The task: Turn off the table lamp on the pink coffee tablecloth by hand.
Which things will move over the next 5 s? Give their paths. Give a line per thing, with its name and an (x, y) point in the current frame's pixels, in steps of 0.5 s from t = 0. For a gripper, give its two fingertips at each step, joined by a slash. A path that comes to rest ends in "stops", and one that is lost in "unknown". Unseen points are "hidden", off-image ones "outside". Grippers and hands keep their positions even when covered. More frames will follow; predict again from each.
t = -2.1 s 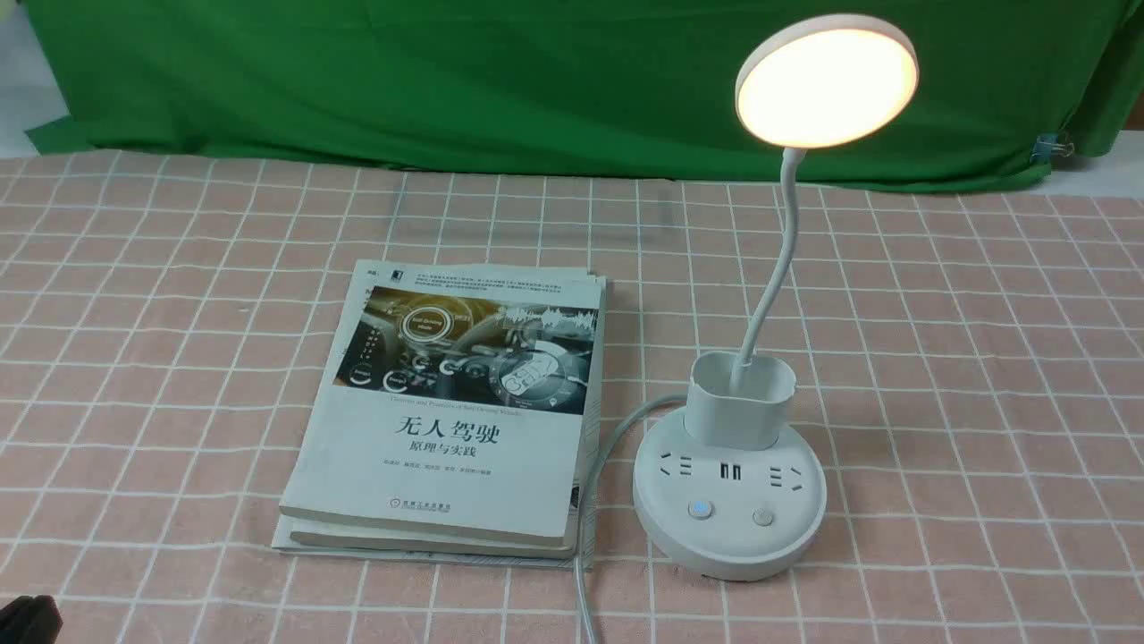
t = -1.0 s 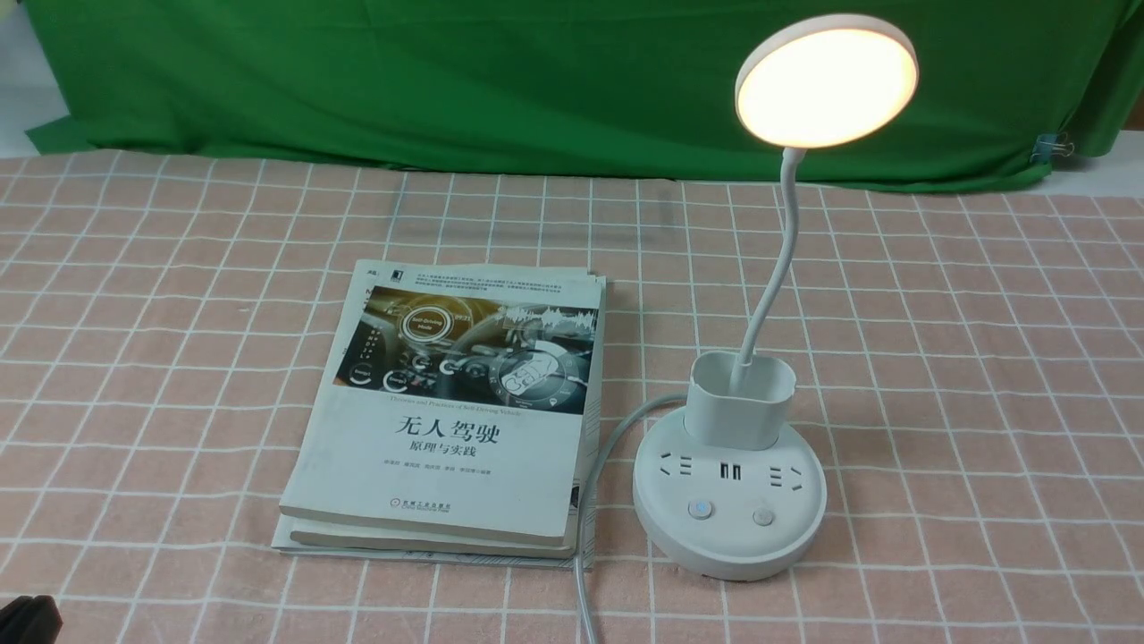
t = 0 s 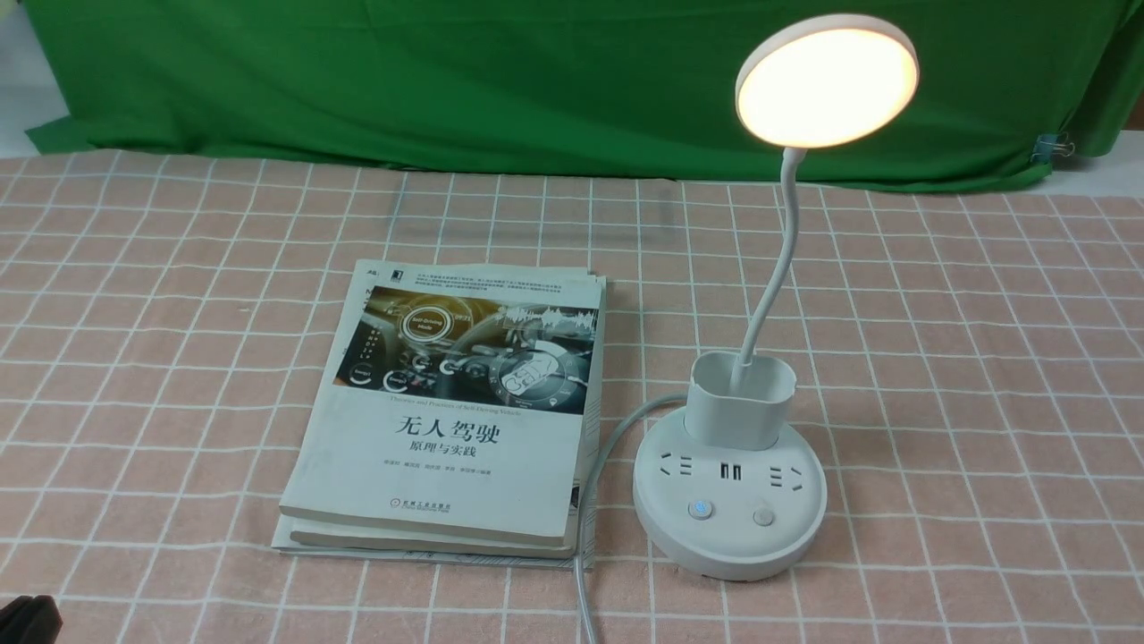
robot's right gripper: outside outside (969, 519)/(980, 518) (743, 471)/(748, 469) (733, 458)/(738, 456) (743, 437)/(749, 436) (739, 468)/(744, 467) (745, 461)/(750, 459) (742, 467)/(747, 465) (734, 472)/(740, 470) (741, 412)/(747, 410)

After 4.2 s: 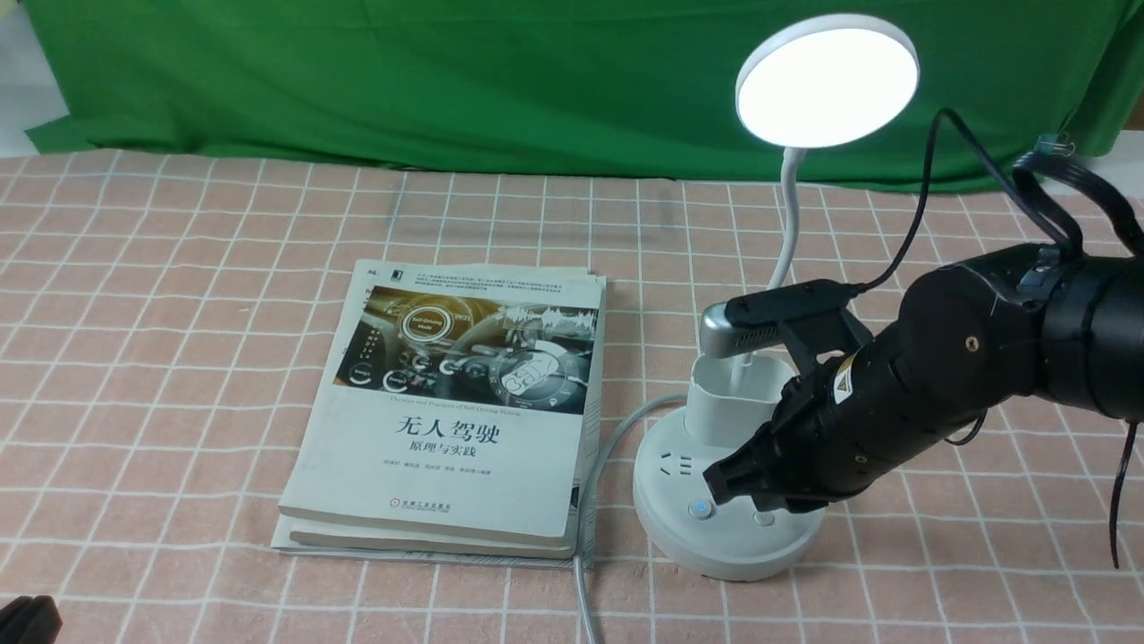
robot's right gripper: (737, 454)/(742, 453) (735, 455)/(741, 453) (736, 439)/(742, 438) (736, 459)/(741, 457) (862, 434)/(868, 431) (964, 415)/(972, 411) outside outside outside stops

